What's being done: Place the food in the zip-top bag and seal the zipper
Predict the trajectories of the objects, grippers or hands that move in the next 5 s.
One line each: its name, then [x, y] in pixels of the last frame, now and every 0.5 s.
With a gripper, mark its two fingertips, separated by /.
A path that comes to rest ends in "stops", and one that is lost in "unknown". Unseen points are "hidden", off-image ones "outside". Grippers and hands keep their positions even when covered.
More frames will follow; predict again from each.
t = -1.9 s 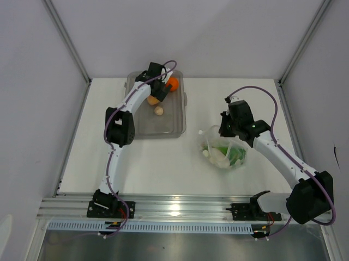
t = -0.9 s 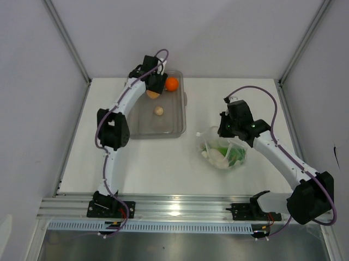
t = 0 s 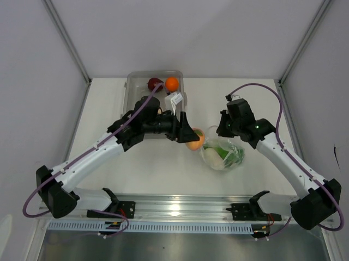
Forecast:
clear zip-top bag: [220, 150] [211, 151] [209, 150] [211, 151] [211, 149] [210, 148] stops
peach: [195, 140] [201, 150] [203, 153] [213, 153] [216, 145] [217, 141] [216, 141] stops
white radish: [213, 158] [206, 156] [206, 148] [206, 148] [204, 148] [204, 148] stops
green lettuce leaf: [227, 156] [224, 157] [220, 158] stops
robot's left gripper: [190, 134]/[199, 138] [195, 147]/[205, 147] [198, 151]/[209, 150] [204, 144]/[219, 143] [191, 142]/[205, 145] [164, 111]/[182, 111] [156, 97]/[173, 97] [150, 95]/[164, 105] [155, 98]/[166, 110] [157, 105]/[171, 110] [153, 111]/[168, 109]
robot's right gripper: [217, 131]/[217, 131] [209, 133]/[209, 133] [213, 133]/[213, 133] [213, 134]/[213, 134] [216, 135]/[216, 135] [217, 136]/[217, 136] [218, 137]/[218, 137] stops

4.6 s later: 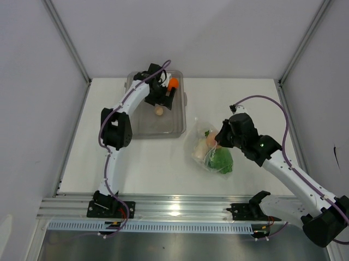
clear zip-top bag: [208, 147] [208, 148] [209, 149] [209, 149] [210, 149] [210, 148] [210, 147] [213, 146] [219, 147] stops
small beige egg: [159, 111] [159, 111] [159, 111] [159, 111] [157, 111] [155, 111] [165, 112] hidden hidden hidden [213, 160]
white radish: [201, 148] [202, 149] [202, 150] [202, 150] [203, 150] [203, 149] [203, 148] [205, 147] [209, 149] stops
green lettuce leaf: [220, 160] [221, 160] [221, 161] [221, 162] [222, 162] [222, 162] [222, 160] [224, 158] [228, 155] stops
robot's left gripper: [156, 106]/[171, 109] [152, 112]/[168, 109] [149, 115]/[164, 109] [151, 116]/[163, 110] [155, 117]/[163, 112] [154, 114]/[160, 111] [156, 109]/[163, 106] [194, 130]/[200, 130] [202, 144]/[209, 145] [201, 141]/[208, 142] [202, 147]/[219, 151]

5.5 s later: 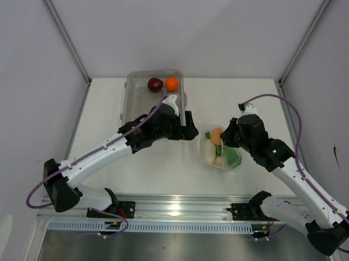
orange: [172, 84] [172, 84] [173, 88] [174, 92] stops
dark red apple: [155, 85] [155, 85] [156, 89] [157, 93] [158, 97] [158, 97] [158, 97] hidden hidden hidden hidden
translucent grey plastic bin: [154, 104] [154, 104] [154, 109] [154, 113] [154, 117] stops
robot's left gripper: [179, 131]/[197, 132] [166, 120]/[166, 120] [166, 126]/[166, 126] [162, 142]/[162, 142] [164, 145]/[164, 145] [163, 113]/[178, 104] [166, 113]/[175, 99] [168, 106]/[172, 90] [172, 106]/[175, 90] [174, 103]/[177, 87] [174, 103]/[176, 91]

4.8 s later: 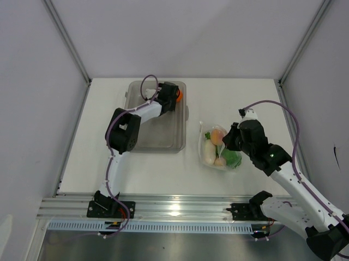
orange: [176, 96] [174, 94] [172, 93] [173, 93] [174, 93] [174, 94] [174, 93] [174, 93] [171, 98] [172, 104] [185, 119]
robot's left gripper: [174, 103]/[176, 88] [175, 102]/[176, 92] [173, 106]/[174, 99] [169, 108]/[172, 93] [171, 104]/[173, 89] [171, 102]/[173, 86] [171, 101]/[173, 88] [172, 99]/[173, 88] [170, 103]/[172, 92] [166, 108]/[169, 96] [180, 124]/[187, 119]

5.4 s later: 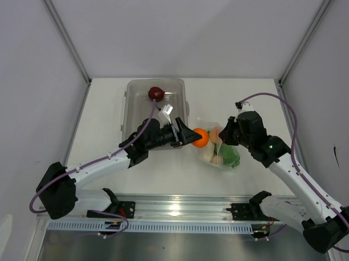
orange: [200, 138] [206, 148] [210, 156] [211, 156] [212, 156] [211, 157] [210, 158] [208, 157] stops
robot's left gripper: [193, 138]/[201, 136] [203, 148]/[213, 147] [197, 143]/[210, 143] [160, 124]/[173, 115] [148, 108]/[159, 95] [152, 108]/[158, 92] [153, 104]/[157, 88] [155, 102]/[157, 86] [154, 102]/[156, 87] [155, 102]/[157, 89] [156, 98]/[157, 92]

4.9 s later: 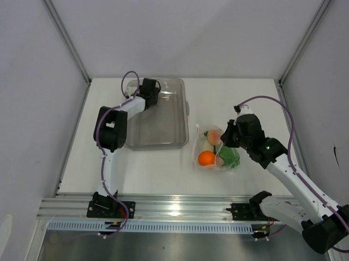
dark red apple: hidden hidden hidden [141, 96] [141, 96] [141, 96] [141, 96] [141, 96] [142, 96] [143, 99] [149, 92]
robot's left gripper: [156, 99]/[157, 91] [154, 105]/[156, 92] [142, 98]/[151, 85] [134, 85]/[150, 80] [131, 85]/[147, 88] [133, 87]/[148, 93] [134, 91]/[148, 98] [135, 90]/[149, 97] [137, 94]/[149, 100] [137, 96]/[149, 102] [154, 92]/[168, 97]
robot's right gripper: [222, 137]/[222, 137] [222, 137]/[222, 137] [221, 139]/[221, 139] [220, 140]/[220, 140] [218, 141]/[218, 141] [214, 139]/[214, 139] [215, 140]/[215, 140] [216, 140]/[216, 140] [216, 141]/[216, 141] [217, 142]/[217, 142] [218, 135]/[218, 135]

